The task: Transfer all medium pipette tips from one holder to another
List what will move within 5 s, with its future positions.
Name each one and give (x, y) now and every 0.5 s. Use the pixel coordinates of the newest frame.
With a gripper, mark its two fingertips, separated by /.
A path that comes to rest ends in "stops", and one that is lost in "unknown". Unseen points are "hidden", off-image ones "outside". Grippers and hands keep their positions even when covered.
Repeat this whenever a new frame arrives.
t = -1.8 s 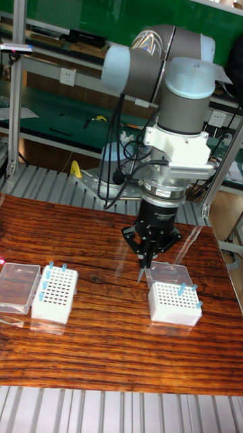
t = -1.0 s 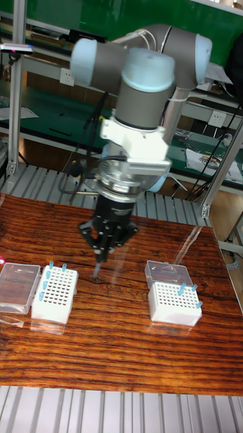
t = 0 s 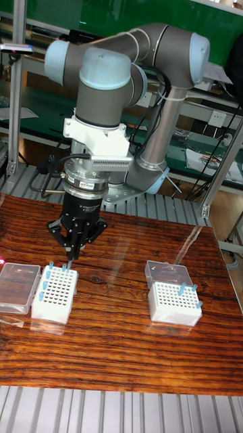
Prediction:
blue pipette tip: (69, 264) (66, 269) (64, 272) (63, 274) (61, 276) (61, 279) (60, 282) stops
black two-finger gripper: (70, 259)/(76, 259) (67, 264)/(73, 263) (65, 266)/(71, 266) (63, 268)/(69, 267) (62, 269)/(69, 269) (61, 269)/(71, 268) (63, 269)/(75, 267) (77, 270)/(88, 269) (100, 276)/(110, 275) (112, 275)/(120, 274) (125, 273)/(130, 273)

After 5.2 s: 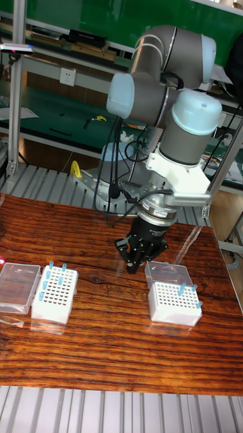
black two-finger gripper: (129, 273)/(134, 273) (147, 278)/(154, 278) (164, 284)/(173, 284) (177, 289)/(189, 289) (178, 292)/(190, 293) (178, 294)/(190, 296) (178, 295)/(188, 296) (177, 295)/(186, 296) (178, 294)/(186, 295) (180, 293)/(186, 294) (181, 291)/(187, 292)

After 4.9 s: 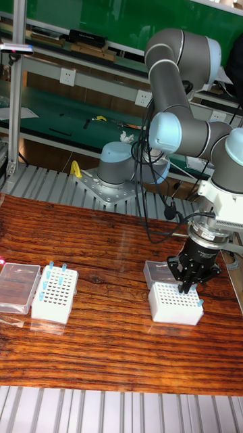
blue pipette tip: (182, 292) (184, 289) (186, 286) (176, 279) (162, 277) (144, 275) (125, 274) (108, 273) (85, 274) (68, 276) (63, 279)
black two-finger gripper: (181, 292)/(186, 293) (184, 288)/(189, 289) (187, 283)/(192, 284) (177, 274)/(182, 275) (163, 271)/(169, 272) (145, 270)/(151, 270) (127, 268)/(133, 269) (109, 268)/(115, 268) (85, 269)/(91, 269) (68, 271)/(74, 271) (63, 274)/(69, 274)

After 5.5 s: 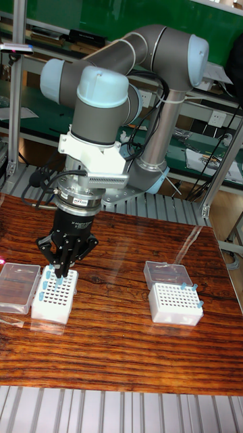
blue pipette tip: (57, 282) (57, 282) (56, 283) (55, 283) (55, 283) (55, 284) (55, 286) (55, 289) stops
black two-finger gripper: (58, 277)/(65, 277) (58, 278)/(64, 277) (57, 278)/(63, 277) (57, 278)/(63, 277) (57, 278)/(63, 277) (57, 278)/(63, 277) (57, 277)/(65, 276) (57, 277)/(66, 276) (63, 278)/(72, 277) (91, 283)/(99, 282) (107, 282)/(115, 282)

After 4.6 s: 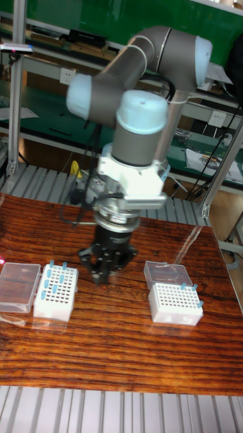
black two-finger gripper: (96, 284)/(105, 283) (110, 281)/(117, 281) (124, 279)/(129, 279) (140, 280)/(145, 279) (157, 281)/(164, 281) (173, 280)/(182, 279) (180, 280)/(189, 279) (181, 281)/(189, 281) (180, 283)/(189, 283) (180, 286)/(188, 286) (181, 287)/(188, 288)

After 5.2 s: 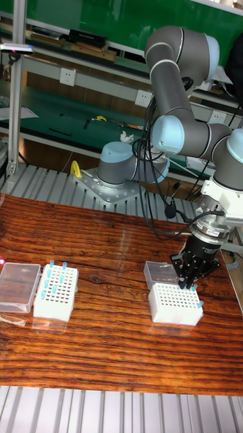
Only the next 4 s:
blue pipette tip: (184, 287) (186, 288) (187, 285) (188, 283) (187, 280) (180, 273) (170, 268) (157, 269) (145, 275)
black two-finger gripper: (182, 288)/(188, 288) (184, 289)/(189, 289) (186, 285)/(191, 285) (188, 280)/(193, 281) (188, 276)/(193, 276) (181, 269)/(186, 270) (171, 264)/(177, 264) (159, 263)/(164, 264) (146, 269)/(152, 269)

